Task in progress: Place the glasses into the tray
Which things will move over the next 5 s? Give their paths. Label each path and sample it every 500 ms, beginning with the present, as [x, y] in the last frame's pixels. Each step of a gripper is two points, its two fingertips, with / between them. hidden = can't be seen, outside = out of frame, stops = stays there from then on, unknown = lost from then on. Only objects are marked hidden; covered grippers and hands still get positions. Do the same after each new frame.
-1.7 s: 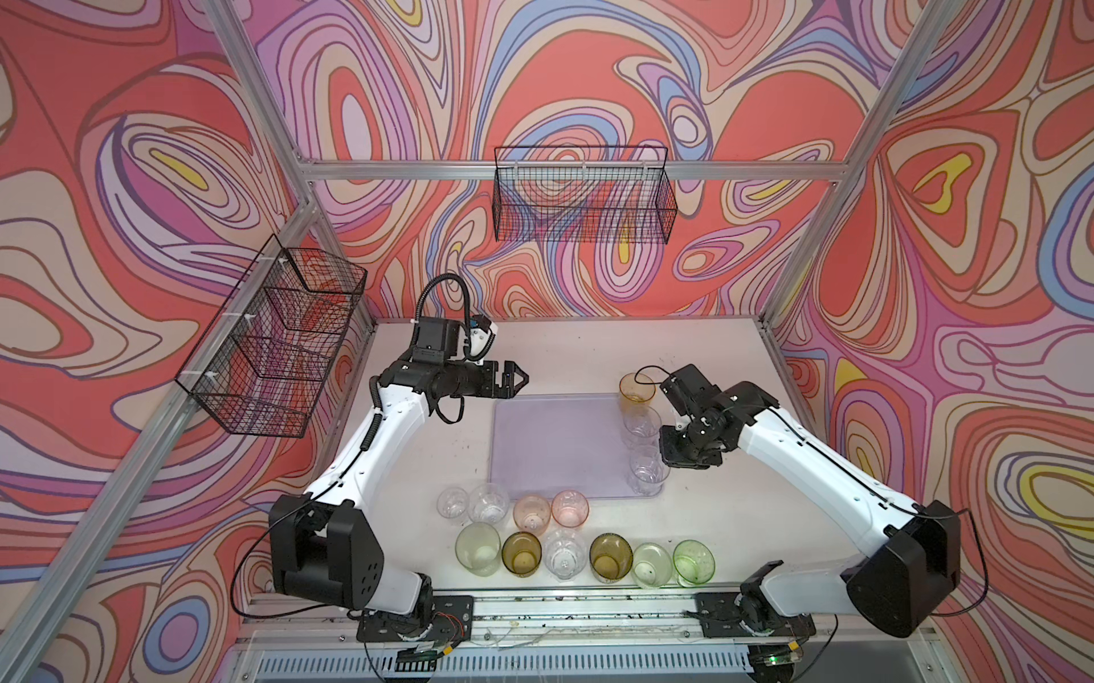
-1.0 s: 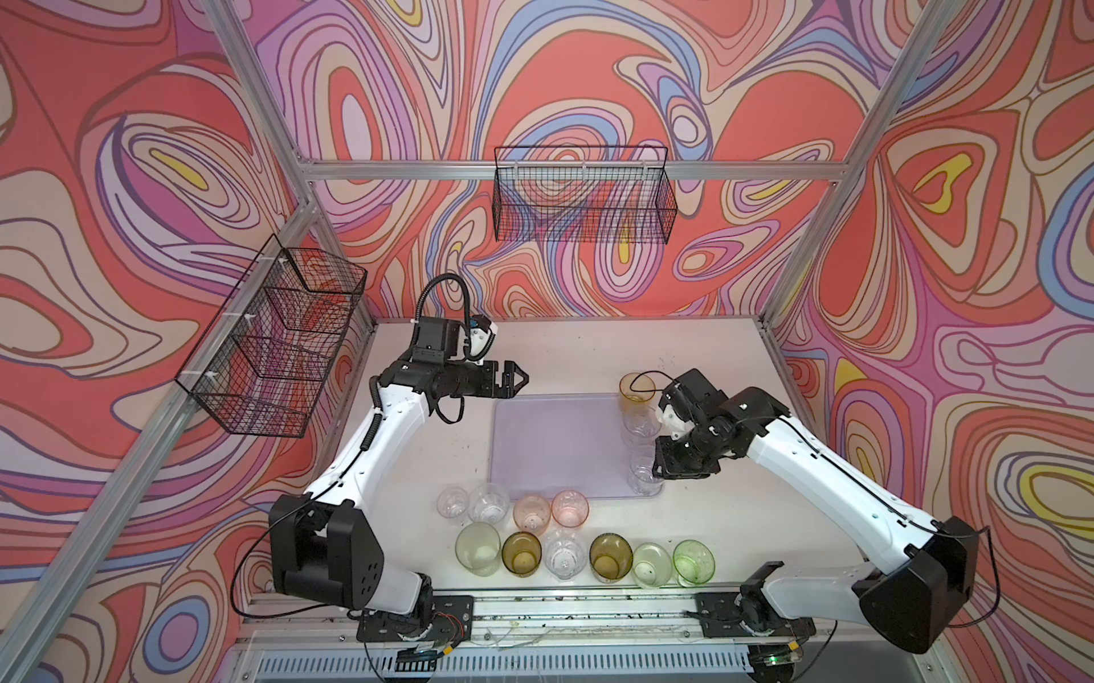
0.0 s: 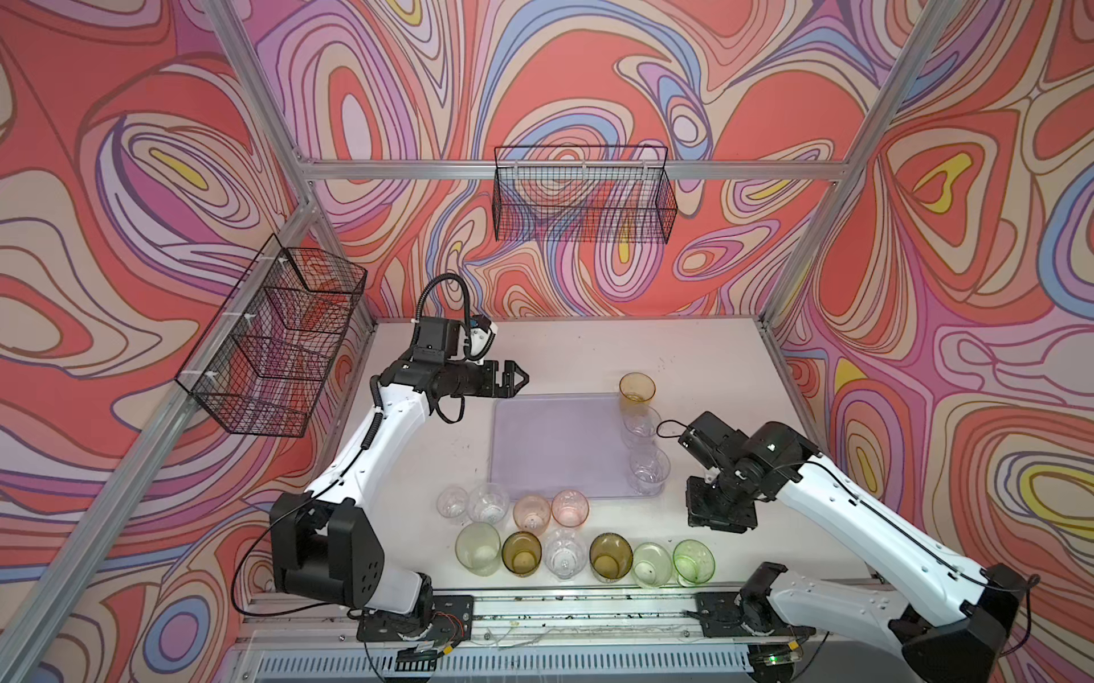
bright green glass: [692, 562] [692, 562] [692, 562] [692, 562] [691, 559] [692, 552] [690, 538] [692, 522] [696, 494] [695, 466] [677, 432]
robot's right gripper: [690, 522]/[710, 526] [707, 550]/[726, 555] [706, 557]/[719, 562] [704, 559]/[715, 563] [706, 559]/[713, 562] [709, 557]/[713, 558] [709, 545]/[709, 545] [712, 531]/[712, 531] [718, 499]/[718, 499] [722, 473]/[722, 473] [700, 434]/[700, 434]

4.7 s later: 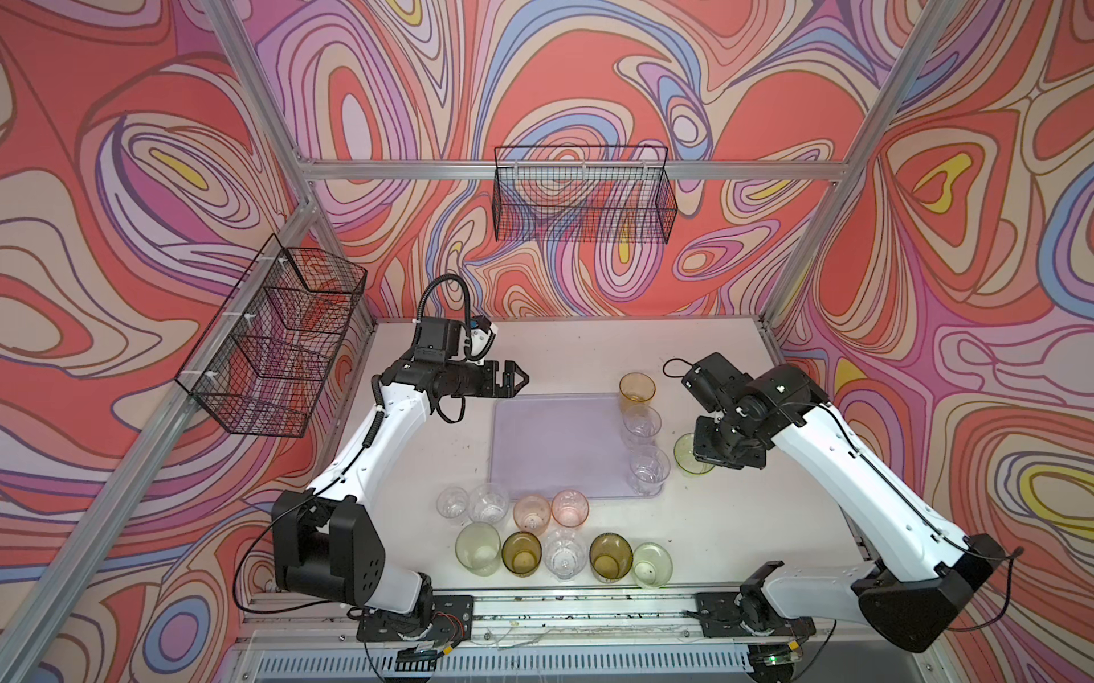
bright green glass: [694, 454] [666, 418] [638, 393] [621, 377] [609, 374] [598, 371] [597, 376] [597, 386] [598, 393] stops
robot's right gripper: [716, 458]/[716, 458] [686, 416]/[686, 416] [657, 392]/[658, 392] [638, 376]/[638, 376] [626, 374]/[626, 374] [614, 367]/[615, 367] [613, 374]/[613, 374] [613, 383]/[613, 383] stops

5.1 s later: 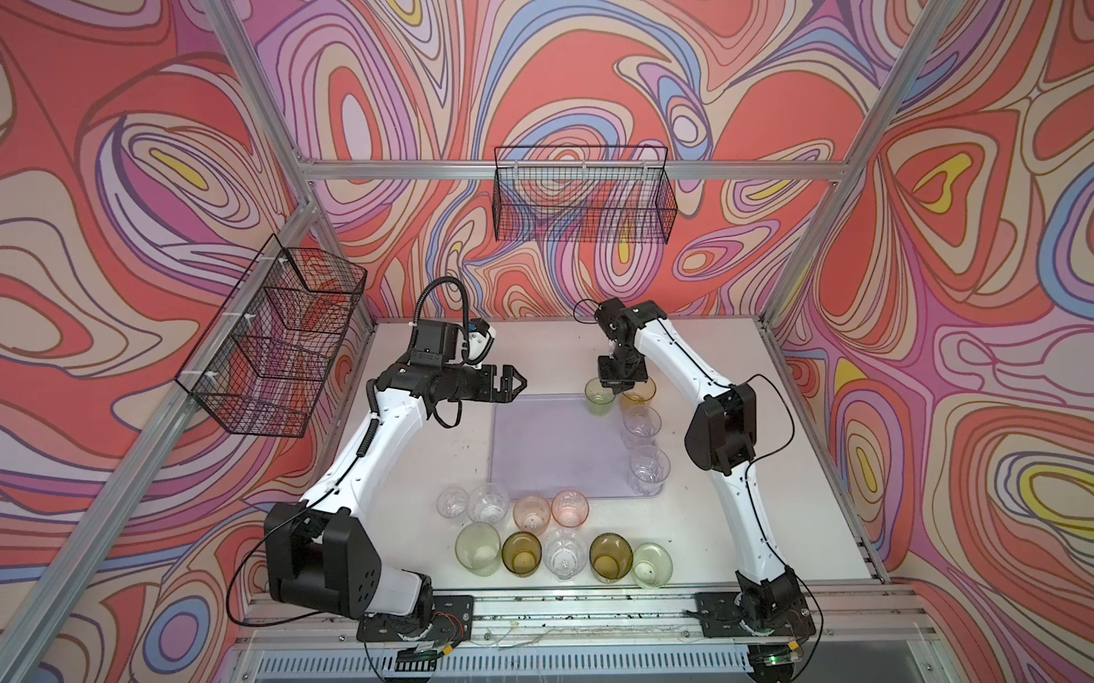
robot's right gripper: [615, 392]/[616, 392] [615, 392]/[616, 392] [613, 390]/[616, 390] [611, 389]/[615, 389] [611, 380]/[616, 380] [622, 382]/[627, 382] [630, 403]/[637, 403] [649, 439]/[659, 439] [661, 474]/[673, 474] [667, 505]/[680, 507] [662, 525]/[674, 526]

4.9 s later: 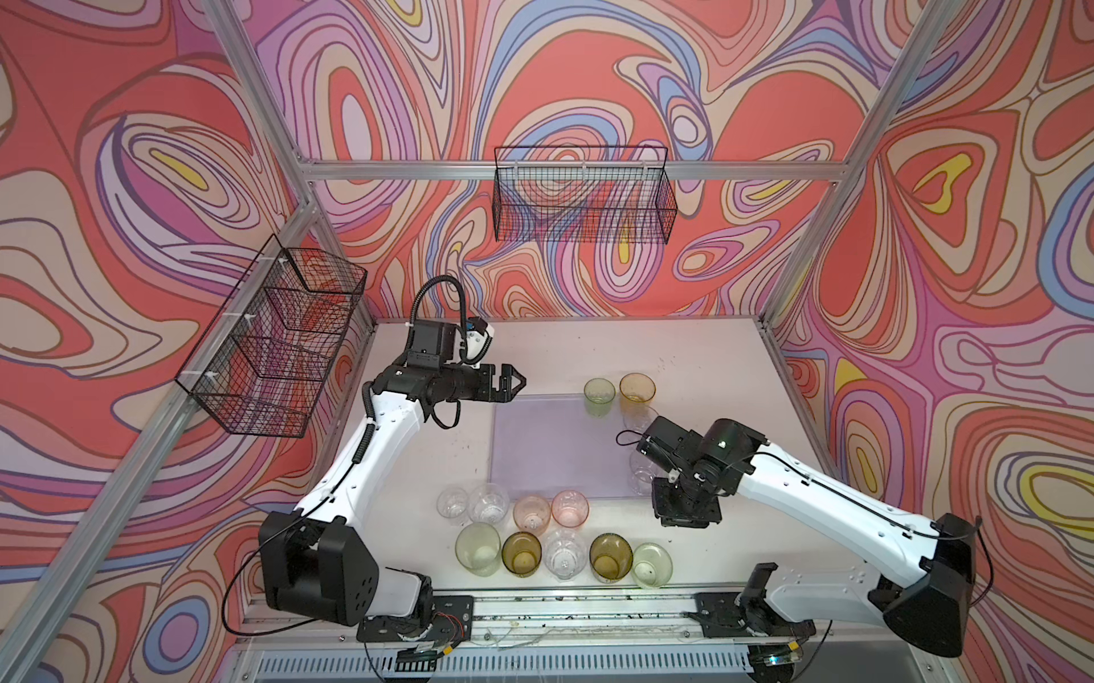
pale green glass: [651, 563] [651, 563] [651, 563] [651, 563] [654, 562] [655, 558] [657, 551] [661, 542] [660, 529] [654, 512] [648, 495]
robot's right gripper: [663, 521]/[676, 523] [662, 543]/[675, 545] [662, 556]/[674, 557] [665, 562]/[674, 563] [668, 561]/[673, 562] [672, 561]/[674, 561] [677, 557]/[677, 557] [680, 545]/[680, 545] [681, 532]/[681, 532] [675, 513]/[675, 513] [665, 494]/[665, 494]

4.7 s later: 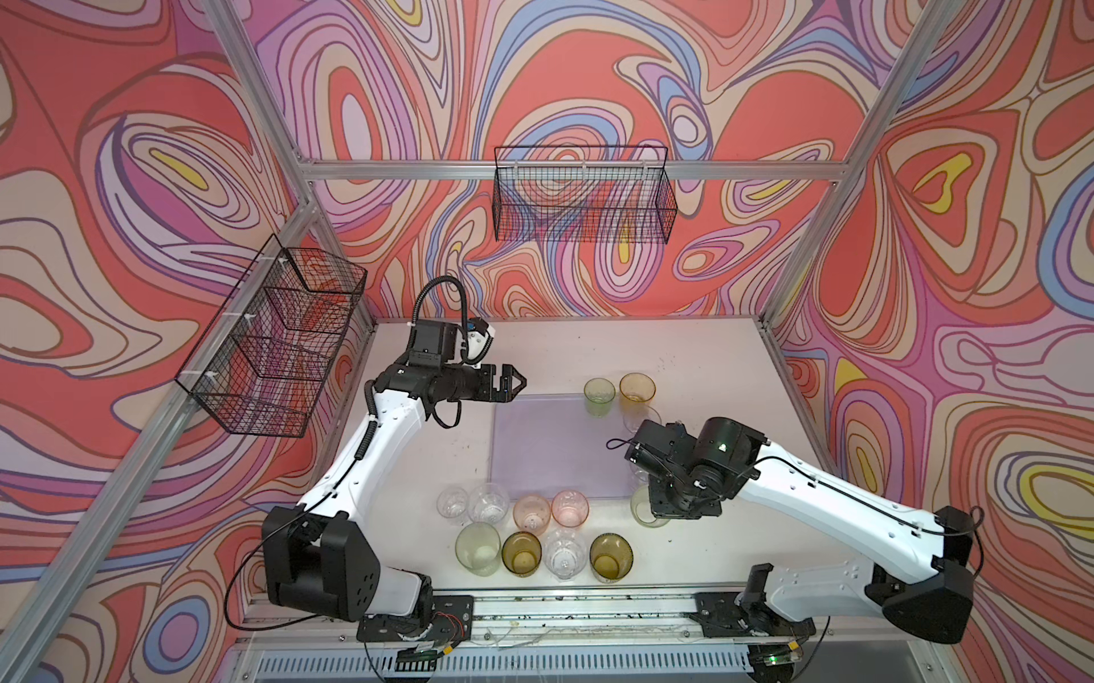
pale green glass: [651, 505] [645, 487] [635, 462] [624, 446] [613, 435] [608, 428] stops
robot's right gripper: [671, 506]/[672, 506] [665, 487]/[665, 487] [656, 464]/[656, 464] [645, 447]/[645, 447] [630, 437]/[630, 437] [624, 428]/[625, 428] stops

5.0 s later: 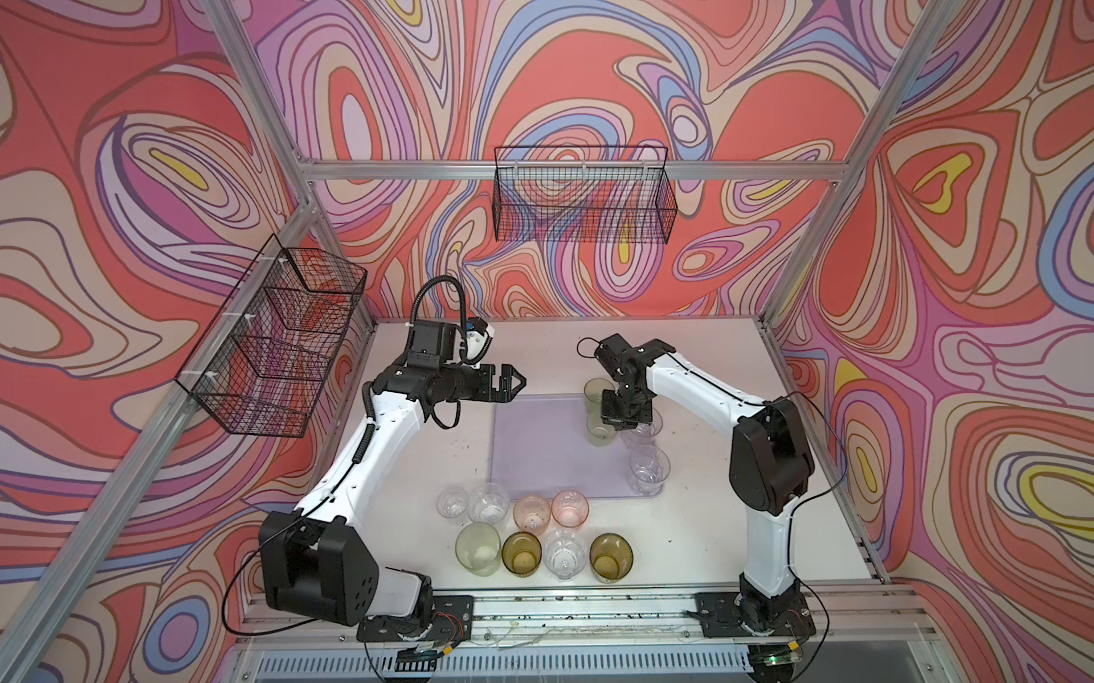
robot's right gripper: [617, 428]/[618, 428] [617, 429]/[617, 429] [614, 429]/[617, 429] [612, 424]/[617, 425] [612, 414]/[620, 415] [618, 399]/[626, 400] [632, 402]/[641, 403] [629, 435]/[639, 433] [636, 477]/[647, 473] [628, 509]/[640, 503] [621, 528]/[633, 520]

